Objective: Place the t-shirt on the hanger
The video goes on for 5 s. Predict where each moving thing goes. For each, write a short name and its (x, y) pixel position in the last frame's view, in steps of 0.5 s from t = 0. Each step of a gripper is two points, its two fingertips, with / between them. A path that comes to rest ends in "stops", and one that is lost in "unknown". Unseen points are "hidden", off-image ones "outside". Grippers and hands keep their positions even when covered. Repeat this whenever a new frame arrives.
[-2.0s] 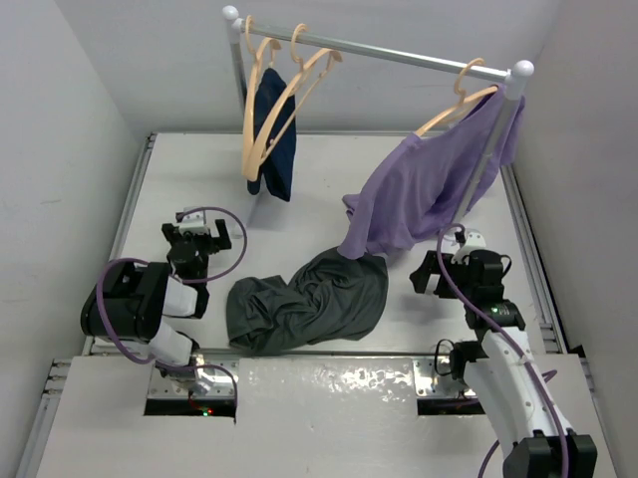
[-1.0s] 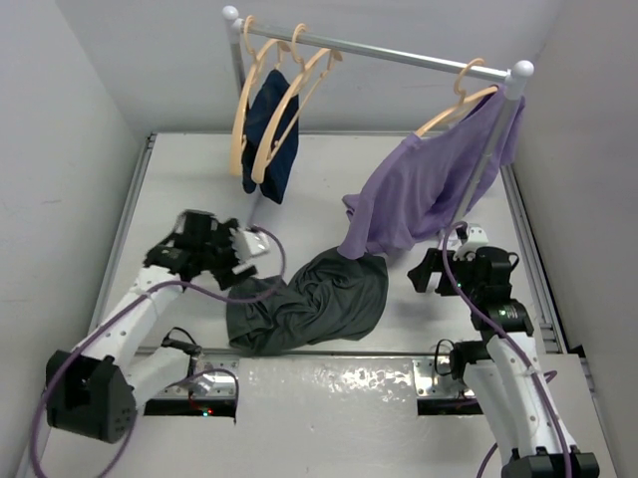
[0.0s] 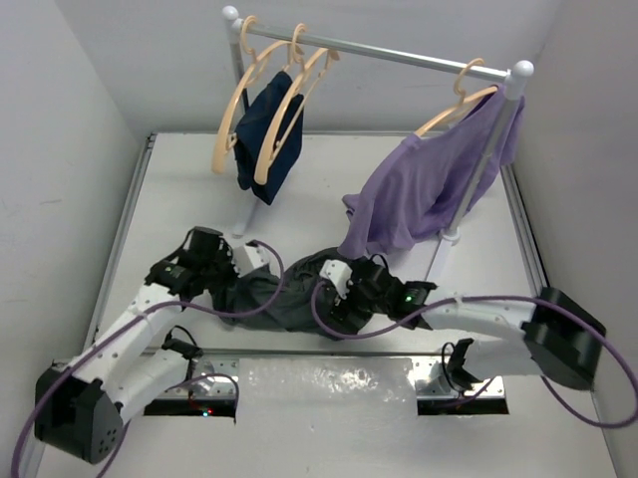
dark grey t-shirt: (297, 296) (286, 269) (279, 241) (284, 291) (275, 297) (281, 289) (289, 278) stops
robot's left gripper: (225, 272)/(225, 272) (218, 261)/(218, 261) (216, 215)/(216, 215) (209, 283)/(214, 299) (258, 267)/(266, 285) (263, 281)/(263, 281) (285, 249)/(285, 249) (293, 209)/(303, 244) (219, 262)/(231, 283) (225, 274)/(239, 299) (232, 289)/(232, 289)
robot's right gripper: (337, 318)/(352, 288) (329, 297)/(329, 297) (322, 251)/(322, 250) (347, 323)/(360, 294) (327, 286)/(335, 278) (331, 284)/(342, 275) (332, 276)/(343, 264) (337, 297)/(349, 279) (277, 323)/(274, 302) (270, 319)/(267, 302) (274, 293)/(274, 293)

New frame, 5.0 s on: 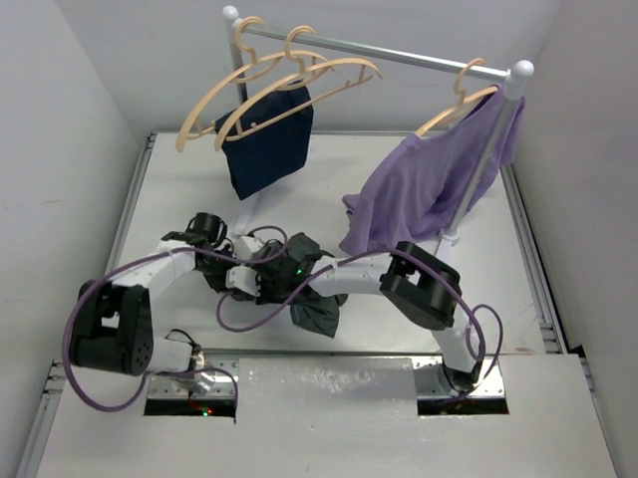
dark grey t-shirt: (286, 280) (283, 285) (281, 293) (285, 297) stops
beige plastic hanger: (295, 92) (297, 92) (295, 92) (294, 93) (295, 93) (294, 93) (293, 93) (293, 92) (296, 87) (283, 115) (268, 190)
robot's left gripper: (230, 287)/(230, 287) (201, 255)/(201, 255) (221, 263)/(221, 263) (214, 271)/(228, 300) (199, 128)/(228, 167) (257, 73)/(285, 103) (262, 68)/(289, 94) (275, 86)/(284, 95) (284, 93)/(285, 95) (269, 110)/(271, 112) (246, 221)/(247, 224)
robot's right gripper: (275, 292)/(275, 292) (308, 270)/(308, 270) (333, 253)/(333, 253) (326, 298)/(351, 277) (318, 293)/(340, 263) (321, 307)/(342, 279) (322, 313)/(343, 286) (324, 316)/(345, 289) (324, 315)/(345, 288) (325, 311)/(345, 282) (310, 267)/(327, 227)

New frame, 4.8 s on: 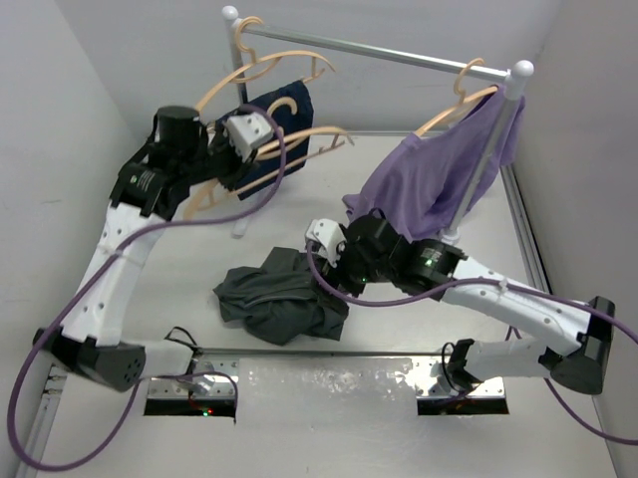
beige plastic hanger: (267, 158) (270, 229) (271, 265) (284, 283) (318, 285) (348, 274) (360, 268) (354, 275) (342, 272) (329, 265) (313, 255)
robot's left gripper: (255, 161)/(256, 163) (251, 256)/(251, 258) (254, 260)/(254, 263) (250, 237)/(260, 276) (248, 234)/(260, 270) (241, 278)/(249, 301) (250, 284)/(256, 297) (254, 277)/(254, 277) (256, 264)/(256, 264) (265, 248)/(265, 248) (277, 243)/(277, 243)
robot's right gripper: (318, 298)/(334, 263) (309, 260)/(322, 218) (288, 265)/(290, 250) (303, 283)/(305, 271) (339, 296)/(343, 284) (361, 272)/(369, 260) (369, 270)/(376, 259) (365, 274)/(372, 263) (347, 272)/(354, 260) (328, 266)/(335, 254) (322, 251)/(330, 239)

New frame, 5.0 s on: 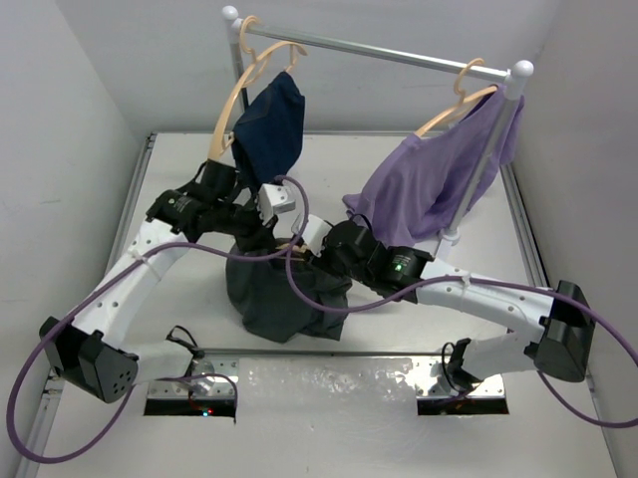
dark grey t-shirt: (284, 288) (285, 279) (283, 281) (278, 284) (276, 285) (274, 288) (263, 297) (257, 298) (250, 299) (243, 297) (247, 294)
beige plastic hanger: (313, 255) (303, 249) (288, 258) (280, 267) (278, 269) (271, 268) (265, 268) (262, 274) (259, 278) (253, 273) (249, 266)
robot's left gripper: (276, 244)/(276, 244) (288, 227)/(288, 227) (276, 211)/(284, 237) (238, 220)/(245, 258) (248, 247)/(251, 267) (253, 271)/(253, 274) (238, 265)/(239, 267) (227, 267)/(228, 268) (229, 265)/(229, 266) (235, 258)/(238, 264) (250, 251)/(253, 262)
robot's right gripper: (322, 252)/(329, 240) (316, 248)/(324, 237) (300, 260)/(307, 249) (286, 270)/(293, 259) (286, 273)/(292, 261) (287, 268)/(292, 256) (286, 264)/(311, 236) (299, 262)/(327, 239) (294, 268)/(294, 268) (294, 252)/(294, 251) (293, 237)/(293, 236)

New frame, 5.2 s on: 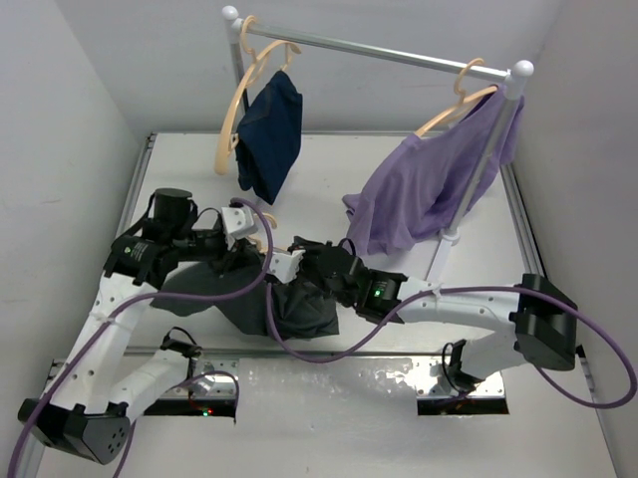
dark grey t-shirt: (251, 293) (248, 297) (241, 294) (241, 291) (240, 287) (237, 280) (238, 280) (249, 279) (250, 281) (263, 284) (269, 285)
beige plastic hanger: (249, 266) (242, 268) (226, 257) (224, 251) (222, 245) (223, 244) (226, 263) (237, 263) (246, 261) (264, 261) (271, 264)
robot's left gripper: (260, 256)/(261, 257) (251, 258)/(252, 260) (224, 247)/(225, 248) (223, 241)/(224, 242) (218, 224)/(219, 225) (216, 218)/(218, 220) (224, 256)/(225, 257) (224, 257)/(225, 259) (243, 261)/(244, 263) (264, 256)/(264, 257) (266, 261)/(266, 263)
robot's right gripper: (293, 239)/(293, 238) (281, 248)/(296, 215) (282, 227)/(300, 216) (250, 254)/(268, 253) (245, 257)/(265, 260) (269, 252)/(269, 252) (313, 215)/(313, 215) (326, 208)/(326, 208) (287, 217)/(287, 217) (292, 251)/(300, 229) (286, 269)/(288, 250)

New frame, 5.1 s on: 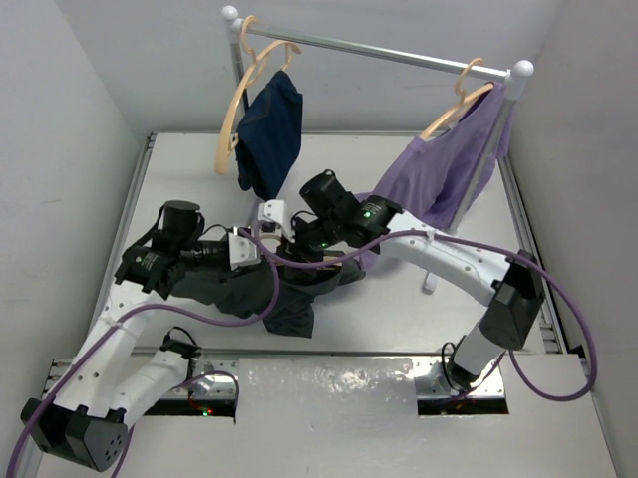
dark grey t-shirt: (270, 285) (282, 285) (313, 287) (327, 292) (346, 295) (370, 301) (366, 300) (365, 298) (366, 300) (365, 302) (345, 299)
beige plastic hanger: (272, 264) (284, 263) (312, 264) (332, 265) (358, 272) (383, 277) (371, 273) (372, 271) (376, 277) (366, 276) (342, 267)
robot's left gripper: (266, 261)/(266, 263) (252, 236)/(257, 271) (237, 246)/(243, 275) (239, 257)/(240, 261) (235, 254)/(235, 255) (245, 264)/(247, 274) (270, 246)/(273, 271) (262, 261)/(262, 263) (251, 273)/(251, 273) (247, 204)/(255, 245) (307, 232)/(306, 271)
robot's right gripper: (286, 270)/(287, 256) (302, 264)/(302, 262) (324, 267)/(324, 264) (344, 266)/(344, 263) (380, 273)/(380, 270) (392, 282)/(393, 280) (381, 277)/(382, 275) (385, 275)/(386, 272) (399, 283)/(400, 280) (386, 282)/(387, 280) (357, 271)/(358, 269)

